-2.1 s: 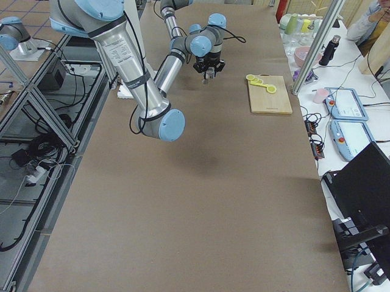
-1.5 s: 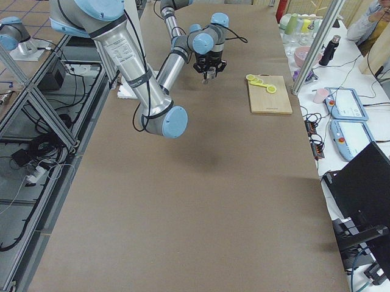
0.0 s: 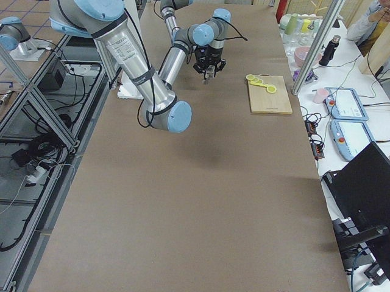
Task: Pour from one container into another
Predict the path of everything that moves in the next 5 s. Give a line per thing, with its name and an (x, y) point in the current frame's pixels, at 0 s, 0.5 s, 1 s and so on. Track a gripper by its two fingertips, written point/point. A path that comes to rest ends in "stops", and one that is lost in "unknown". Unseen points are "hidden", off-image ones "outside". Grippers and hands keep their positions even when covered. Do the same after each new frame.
small clear glass cup: (211, 71) (212, 71) (212, 70) (213, 70) (212, 71) (212, 71) (212, 71) (212, 71) (213, 70) (215, 67) (217, 65)
robot's right gripper: (205, 76)/(213, 77) (205, 75)/(214, 76) (207, 74)/(215, 75) (207, 75)/(215, 75) (206, 75)/(214, 76) (206, 76)/(214, 77) (206, 76)/(214, 77) (206, 76)/(214, 77) (207, 75)/(215, 76) (209, 72)/(217, 73) (212, 69)/(220, 70)

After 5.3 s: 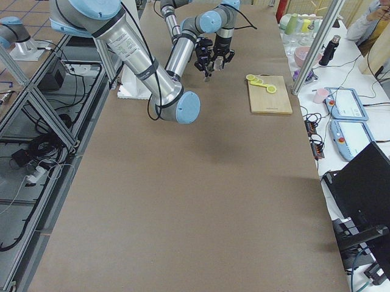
small clear glass cup: (219, 63) (217, 66) (215, 70) (214, 81) (213, 92) (213, 99) hidden hidden (238, 123) (240, 120) (244, 116)
steel jigger: (207, 73) hidden hidden hidden hidden (207, 37) (208, 35) (209, 35) (209, 37) (214, 40) (219, 43)
robot's left gripper: (211, 76)/(208, 76) (209, 66)/(206, 66) (209, 55)/(206, 55) (210, 42)/(207, 43) (210, 39)/(208, 40) (211, 37)/(209, 38) (212, 35)/(210, 36) (210, 34)/(209, 36) (211, 37)/(210, 38) (213, 40)/(212, 41) (221, 44)/(220, 45)
robot's right gripper: (213, 68)/(221, 68) (211, 70)/(220, 71) (210, 73)/(220, 74) (211, 79)/(221, 78) (209, 89)/(219, 89) (208, 103)/(219, 103) (214, 114)/(224, 115) (218, 125)/(228, 126) (228, 124)/(238, 126) (236, 115)/(247, 118) (240, 112)/(251, 115)

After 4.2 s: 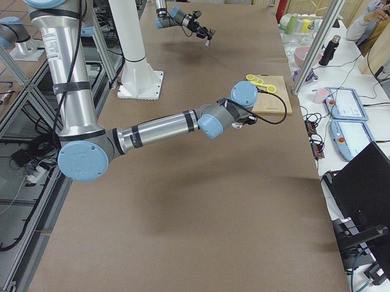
small clear glass cup: (238, 123) (241, 119) (245, 116) hidden hidden hidden hidden hidden hidden hidden hidden
steel jigger: (210, 38) (215, 41) (221, 44) (221, 45) (221, 47) (222, 48) (222, 49) stops
robot's left gripper: (212, 38)/(211, 39) (215, 41)/(214, 42) (223, 44)/(222, 46) (223, 45)/(222, 47) (223, 47)/(222, 48) (223, 48)/(223, 50) (223, 49)/(222, 50) (223, 50)/(222, 51) (223, 49)/(221, 51) (223, 46)/(219, 51) (217, 44)/(212, 50)
robot's right gripper: (231, 121)/(242, 124) (237, 112)/(248, 116) (242, 114)/(251, 117) (241, 121)/(251, 123) (233, 128)/(242, 130) (225, 134)/(234, 136) (220, 138)/(228, 140) (218, 144)/(227, 146) (218, 145)/(227, 147) (215, 145)/(224, 146) (211, 145)/(220, 145)

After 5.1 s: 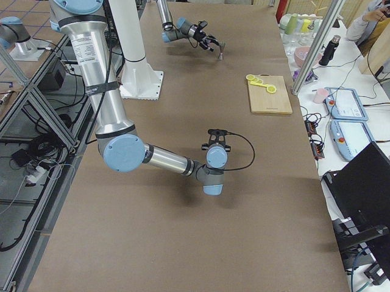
robot's left gripper: (215, 43)/(209, 49) (210, 37)/(204, 43) (212, 32)/(205, 40) (220, 33)/(213, 41) (229, 32)/(223, 39) (231, 26)/(228, 32) (225, 15)/(225, 21) (215, 5)/(217, 10) (207, 2)/(209, 6) outside/(210, 2) outside/(210, 2)
robot's right gripper: (211, 145)/(220, 146) (211, 146)/(220, 147) (211, 147)/(220, 147) (213, 148)/(221, 148) (214, 147)/(223, 147) (216, 145)/(224, 146) (217, 144)/(225, 144) (217, 144)/(226, 144) (217, 143)/(227, 144) (216, 143)/(228, 144) (214, 142)/(231, 143)

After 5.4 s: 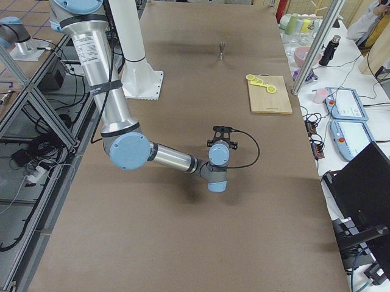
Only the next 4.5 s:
robot's right gripper: (215, 140)/(232, 142) (219, 138)/(236, 140) (226, 134)/(243, 138) (238, 136)/(255, 142) (253, 143)/(270, 154) (265, 157)/(278, 173) (271, 178)/(277, 198) (260, 198)/(258, 219) (233, 204)/(226, 225) (218, 197)/(207, 216)

